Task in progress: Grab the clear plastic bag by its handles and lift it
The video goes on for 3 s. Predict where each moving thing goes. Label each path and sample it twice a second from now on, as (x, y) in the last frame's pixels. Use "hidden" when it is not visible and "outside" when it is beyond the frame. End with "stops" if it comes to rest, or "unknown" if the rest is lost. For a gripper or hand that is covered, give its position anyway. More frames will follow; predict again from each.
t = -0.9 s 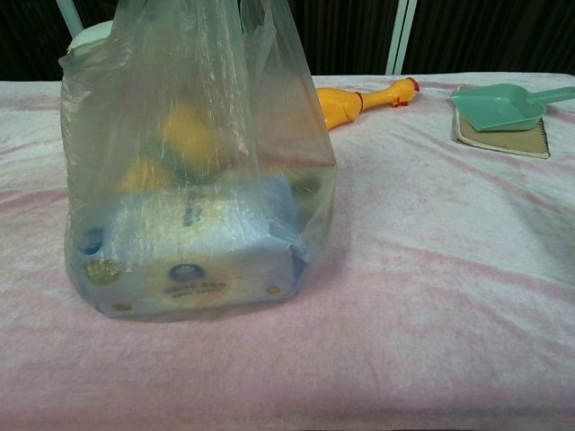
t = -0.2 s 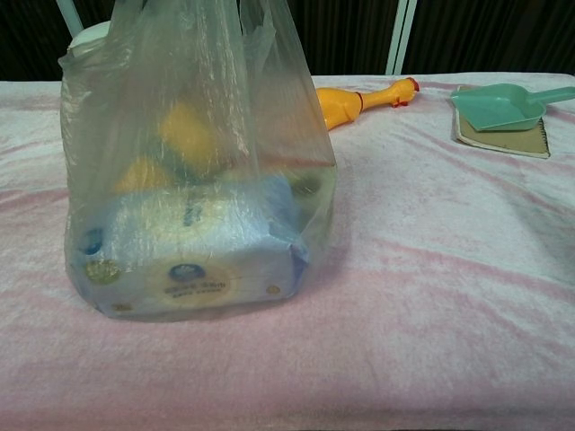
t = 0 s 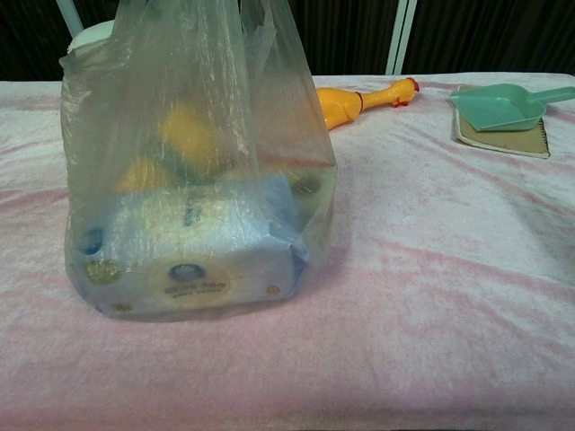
clear plastic bag with groceries: (196, 165) (198, 165) (201, 166) (214, 163) (244, 155) (306, 126) (298, 115)

